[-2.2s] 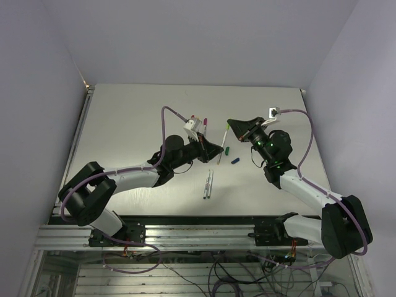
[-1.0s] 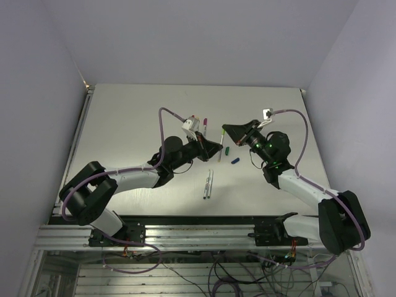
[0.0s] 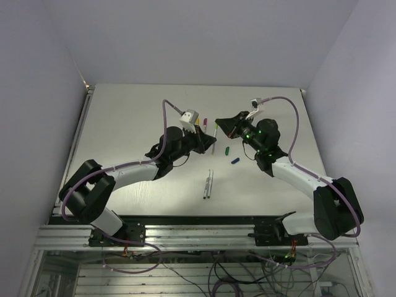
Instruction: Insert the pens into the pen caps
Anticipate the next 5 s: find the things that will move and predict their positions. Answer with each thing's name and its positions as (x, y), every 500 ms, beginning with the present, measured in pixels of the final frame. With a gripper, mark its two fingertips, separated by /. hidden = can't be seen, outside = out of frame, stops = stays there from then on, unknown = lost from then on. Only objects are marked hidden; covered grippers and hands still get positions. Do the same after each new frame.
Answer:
white pen with lime tip: (215, 140) (205, 132) (193, 129) (178, 131) (178, 131) (182, 130) (186, 128) (186, 129) (188, 129) hidden (189, 129)
lime green pen cap: (217, 126) (206, 118) (194, 116) (179, 118) (179, 119) (184, 120) (187, 118) (187, 119) (189, 119) hidden (189, 119)
robot's left gripper: (214, 137)/(214, 137) (209, 129)/(209, 129) (187, 126)/(187, 126) (178, 132)/(178, 132) (174, 130)/(174, 130) (184, 131)/(184, 131) (187, 130)/(187, 129) (184, 130)/(186, 130) (180, 126)/(184, 125) (193, 140)/(197, 141) (204, 169)/(208, 171)
robot's right gripper: (216, 122)/(217, 122) (207, 123)/(214, 123) (225, 117)/(234, 118) (231, 133)/(241, 136) (233, 135)/(243, 138) (234, 137)/(244, 140) (233, 138)/(243, 141) (232, 139)/(242, 142) (232, 138)/(242, 141) (235, 143)/(245, 147) (239, 147)/(249, 151)

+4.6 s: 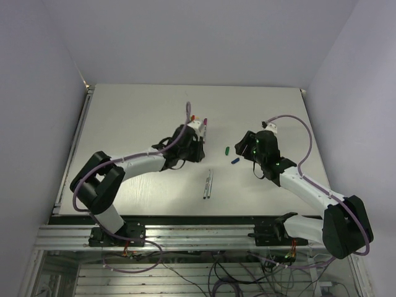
white pen with blue tip: (207, 184) (207, 184) (206, 185) (206, 185) (201, 184) (199, 184) (196, 183) (192, 181) (191, 181) stops
robot's left gripper: (199, 154)/(204, 155) (206, 173)/(210, 175) (205, 179)/(209, 182) (203, 182)/(207, 185) (201, 185)/(201, 186) (199, 185)/(199, 185) (194, 184)/(194, 184) (190, 180)/(190, 180) (189, 179)/(189, 179) (187, 180)/(187, 180) (186, 181)/(186, 181)
robot's right gripper: (236, 145)/(246, 149) (240, 147)/(250, 151) (242, 149)/(251, 153) (242, 150)/(251, 154) (241, 151)/(250, 155) (240, 160)/(246, 162) (236, 157)/(243, 160) (234, 157)/(241, 160) (232, 157)/(238, 160) (231, 159)/(237, 161) (231, 158)/(232, 159)

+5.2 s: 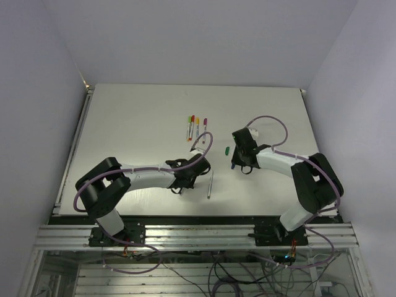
white pen with blue tip: (188, 181) (198, 167) (211, 158) (225, 156) (228, 155) (227, 153) (227, 153) (224, 151) (218, 146) (211, 136) (189, 132)
blue pen cap: (233, 165) hidden (246, 139) (240, 127) (237, 127) (235, 131) (234, 133) (229, 137) (221, 132) (213, 122) hidden
robot's left gripper: (186, 180)/(186, 180) (197, 167)/(197, 167) (213, 159)/(213, 159) (226, 157)/(226, 157) (228, 156)/(228, 156) (227, 154)/(227, 154) (226, 154)/(226, 154) (225, 153)/(225, 153) (219, 145)/(219, 145) (214, 134)/(214, 134) (186, 132)/(186, 132)
robot's right gripper: (234, 161)/(236, 161) (245, 144)/(246, 145) (248, 135)/(249, 135) (243, 121)/(243, 121) (239, 122)/(240, 123) (238, 126)/(239, 126) (237, 128)/(237, 128) (231, 134)/(231, 134) (222, 145)/(222, 145) (223, 149)/(224, 149) (226, 150)/(226, 150)

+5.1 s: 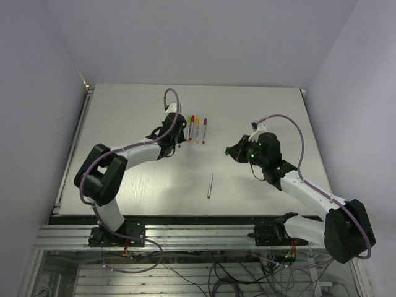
white pen with dark green tip: (210, 184) (210, 184) (210, 184) (210, 184) (210, 184) (210, 184) (210, 184) (210, 184) (210, 184) hidden (203, 175)
robot's left gripper: (181, 133)/(181, 133) (181, 131)/(181, 131) (182, 128)/(183, 128) (180, 128)/(184, 128) (178, 117)/(183, 117) (196, 153)/(201, 154) (202, 166)/(214, 173) (208, 176)/(219, 183) (202, 184)/(212, 191) (207, 184)/(207, 184) (197, 180)/(197, 180)
robot's right gripper: (227, 150)/(228, 150) (230, 149)/(231, 149) (230, 150)/(231, 150) (230, 150)/(231, 150) (231, 149)/(232, 149) (237, 146)/(241, 147) (238, 146)/(243, 148) (238, 146)/(244, 148) (239, 148)/(243, 149) (238, 148)/(242, 150) (231, 151)/(237, 152)

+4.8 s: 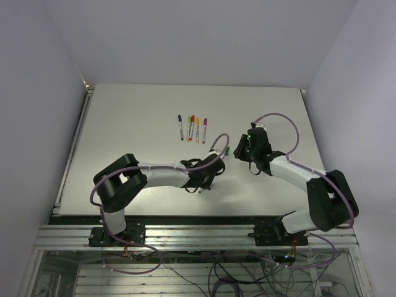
white pen with dark green tip: (207, 180) (197, 170) (196, 167) (195, 166) (196, 163) (206, 151) (222, 147) (227, 145) stops
dark green pen cap: (227, 151) (227, 151) (227, 151) (227, 151) (226, 149) (236, 132) (239, 123) (236, 120) stops
robot's left gripper: (205, 182)/(205, 182) (196, 171)/(196, 171) (194, 168)/(194, 168) (193, 167)/(193, 167) (194, 166)/(194, 166) (207, 153)/(207, 153) (223, 149)/(223, 149) (227, 148)/(227, 148) stops
robot's right gripper: (235, 152)/(239, 153) (226, 147)/(233, 148) (224, 148)/(231, 149) (222, 149)/(227, 149) (226, 151)/(227, 151) (237, 126)/(238, 126) (242, 116)/(243, 116) (239, 115)/(239, 115) stops

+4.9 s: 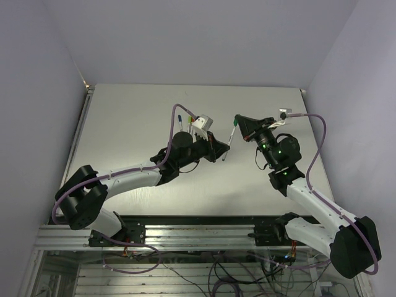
white pen with dark green tip: (229, 142) (229, 142) (229, 142) (229, 142) (227, 143) (224, 144) (217, 142) (211, 139) (199, 130) (190, 123) hidden
dark green pen cap: (236, 120) (236, 120) (236, 121) (235, 122) (231, 126) (226, 129) (221, 128) (214, 124) (201, 116) (191, 110) hidden
robot's left gripper: (229, 148)/(229, 148) (229, 147)/(229, 147) (229, 147)/(229, 147) (229, 147)/(229, 147) (227, 146)/(227, 146) (223, 145)/(223, 145) (218, 143)/(218, 143) (216, 139)/(216, 139) (199, 128)/(199, 128) (191, 127)/(191, 127) (187, 123)/(187, 123)
robot's right gripper: (238, 116)/(239, 115) (239, 115)/(239, 115) (238, 116)/(239, 116) (238, 117)/(239, 117) (232, 123)/(233, 123) (226, 125)/(227, 125) (223, 125)/(224, 125) (228, 114)/(234, 114) (246, 119)/(253, 121) (241, 129)/(248, 130) (240, 130)/(247, 132)

